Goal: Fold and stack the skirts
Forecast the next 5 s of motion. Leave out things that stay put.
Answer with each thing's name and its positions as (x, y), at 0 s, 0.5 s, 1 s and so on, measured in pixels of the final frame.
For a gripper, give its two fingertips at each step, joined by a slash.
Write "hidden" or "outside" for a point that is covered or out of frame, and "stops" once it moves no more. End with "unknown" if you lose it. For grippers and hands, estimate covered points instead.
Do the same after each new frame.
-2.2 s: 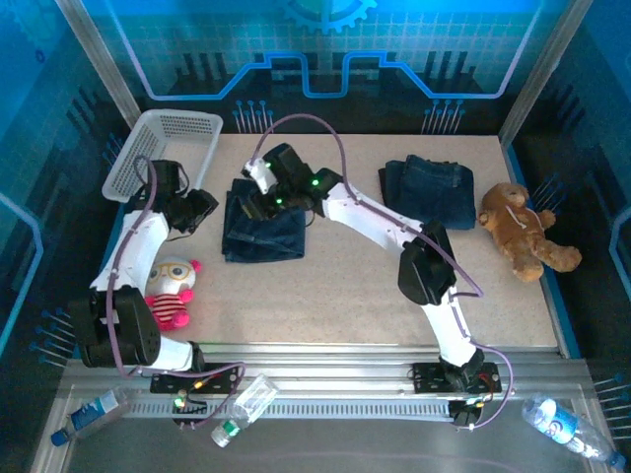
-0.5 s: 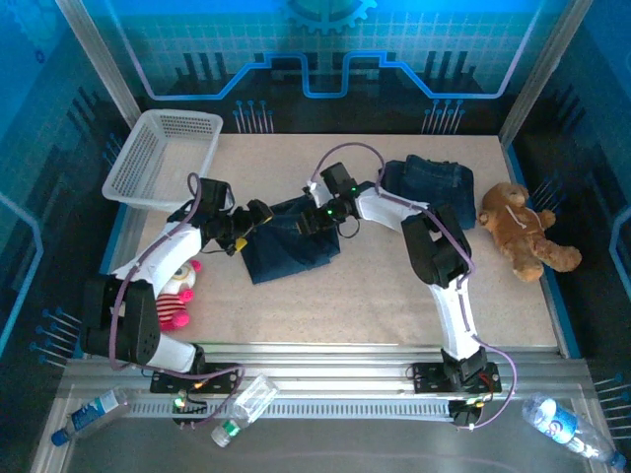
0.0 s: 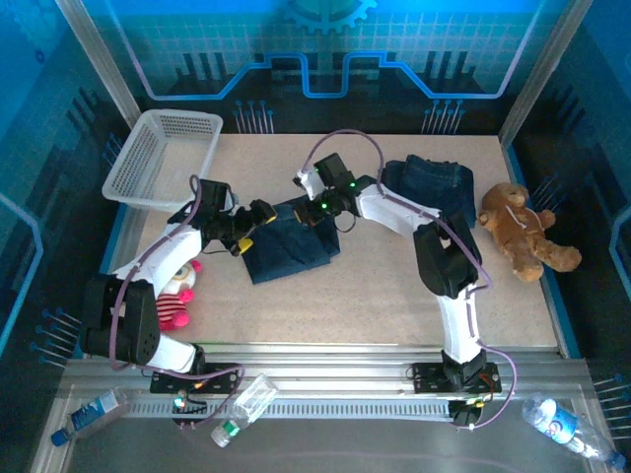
folded dark blue denim skirt: (289, 238) (284, 231) (282, 229) (282, 229) (283, 229) (288, 226) (294, 225) (296, 226) (297, 226) (294, 227) (309, 222)
robot's left gripper: (252, 241)/(273, 218) (273, 237)/(290, 214) (262, 244)/(281, 221) (262, 244)/(281, 221) (262, 244)/(281, 221) (260, 242)/(279, 219) (271, 236)/(288, 216) (266, 238)/(286, 218) (286, 204)/(302, 183) (285, 214)/(302, 193) (284, 214)/(301, 193)
robot's right gripper: (299, 216)/(299, 215) (277, 210)/(278, 210) (305, 218)/(316, 216) (315, 234)/(323, 233) (312, 240)/(318, 238) (317, 245)/(318, 245) (330, 245)/(331, 245) (329, 232)/(352, 224) (323, 217)/(348, 222) (306, 221)/(328, 227) (312, 233)/(314, 234)

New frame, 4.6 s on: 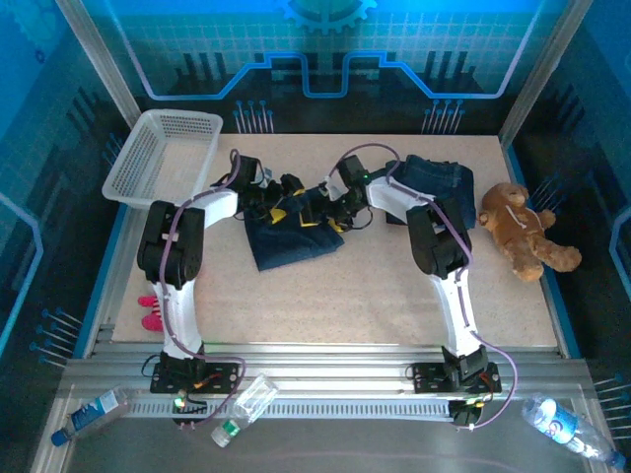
folded dark blue denim skirt: (293, 228) (313, 221) (332, 214) (369, 182) (406, 155) (417, 179) (418, 188) (407, 176) (414, 190) (423, 177) (429, 184)
robot's left gripper: (285, 215)/(302, 193) (283, 214)/(301, 193) (253, 192)/(271, 169) (252, 205)/(270, 181) (252, 208)/(270, 184) (251, 212)/(270, 188) (250, 214)/(269, 189) (250, 215)/(268, 191) (249, 217)/(269, 193) stops
robot's right gripper: (302, 224)/(324, 230) (313, 232)/(314, 233) (349, 206)/(351, 206) (371, 168)/(373, 167) (409, 148)/(411, 148) (437, 188)/(438, 188) (435, 176)/(437, 176) (406, 121)/(408, 121) (438, 201)/(440, 202) (432, 169)/(434, 169) (448, 184)/(455, 186)

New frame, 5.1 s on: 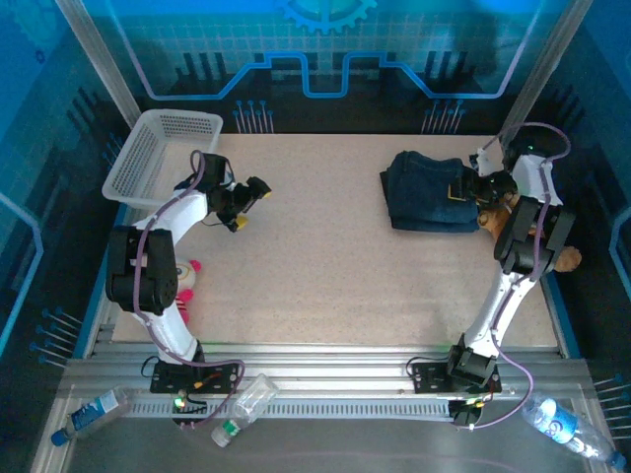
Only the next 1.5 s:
robot's left gripper: (247, 220)/(267, 196) (199, 223)/(220, 198) (169, 250)/(198, 232) (207, 223)/(239, 221)
robot's right gripper: (448, 195)/(460, 199) (471, 179)/(505, 192) (409, 243)/(440, 243) (403, 230)/(434, 224)

